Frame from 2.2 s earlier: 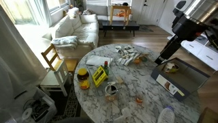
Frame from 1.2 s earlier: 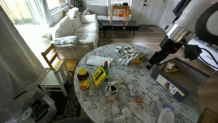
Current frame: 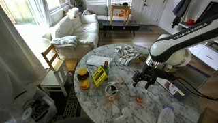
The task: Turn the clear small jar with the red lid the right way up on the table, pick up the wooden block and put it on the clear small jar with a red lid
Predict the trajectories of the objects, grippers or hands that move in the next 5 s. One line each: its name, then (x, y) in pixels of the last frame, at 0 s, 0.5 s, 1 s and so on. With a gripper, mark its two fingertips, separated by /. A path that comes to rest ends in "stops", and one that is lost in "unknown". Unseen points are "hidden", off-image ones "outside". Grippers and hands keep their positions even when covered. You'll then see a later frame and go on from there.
small clear jar with red lid: (139, 99) (139, 99) (139, 99) (139, 99) (139, 98) (141, 95) (143, 90) (145, 89) (143, 89) (142, 90) (142, 91)
gripper: (145, 89)/(134, 87) (150, 98)/(137, 94) (150, 100)/(136, 95) (149, 101)/(136, 96) (144, 101)/(137, 98) (144, 95)/(138, 92) (147, 92)/(141, 90) (149, 90)/(143, 88) (148, 91)/(139, 89) (148, 89)/(136, 86) (147, 89)/(136, 83)

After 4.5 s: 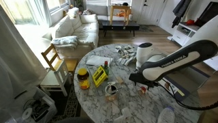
small clear jar with red lid: (142, 91) (142, 91) (142, 91) (142, 91) (141, 92) (140, 92) (139, 92) (138, 92) (136, 91) stops
gripper: (148, 89)/(136, 85) (147, 89)/(136, 83) (146, 89)/(136, 82) (148, 92)/(138, 85) (145, 92)/(140, 89) (141, 91)/(141, 91) (146, 93)/(140, 89) (146, 94)/(138, 85) (141, 92)/(137, 88) (141, 93)/(137, 88) (142, 95)/(136, 85)

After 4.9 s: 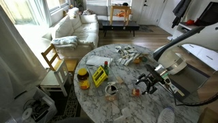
small clear jar with red lid: (136, 92) (136, 92) (135, 91) (138, 90) (143, 90) (146, 89) (142, 85) (140, 84) hidden (139, 86) (139, 86)
gripper: (142, 95)/(136, 86) (140, 97)/(134, 89) (139, 95)/(135, 90) (142, 91)/(137, 86) (147, 92)/(141, 88) (154, 87)/(147, 85) (149, 82)/(142, 81) (143, 81)/(137, 81) (143, 82)/(133, 81) (140, 81)/(128, 80) (139, 80)/(127, 79)

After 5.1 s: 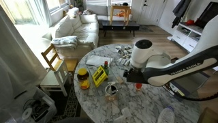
wooden block: (120, 80) (120, 80) (120, 80) (120, 80) (120, 80) (120, 80) (120, 79) (121, 78) (126, 78) (134, 82) (141, 82)
gripper: (139, 80)/(127, 79) (137, 76)/(126, 78) (133, 74)/(124, 78) (130, 75)/(121, 79) (127, 76)/(120, 80) (126, 78)/(120, 81) (124, 79)/(122, 80) (125, 77)/(123, 79) (130, 80)/(128, 82) (140, 83)/(137, 85) (146, 83)/(143, 85)

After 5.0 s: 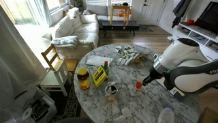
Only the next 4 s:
gripper: (146, 83)/(143, 85) (145, 83)/(143, 85) (144, 84)/(142, 86) (143, 84)/(141, 86) (143, 85)/(141, 87) (146, 83)/(140, 87) (148, 82)/(139, 87) (154, 77)/(146, 83) (155, 68)/(147, 73)

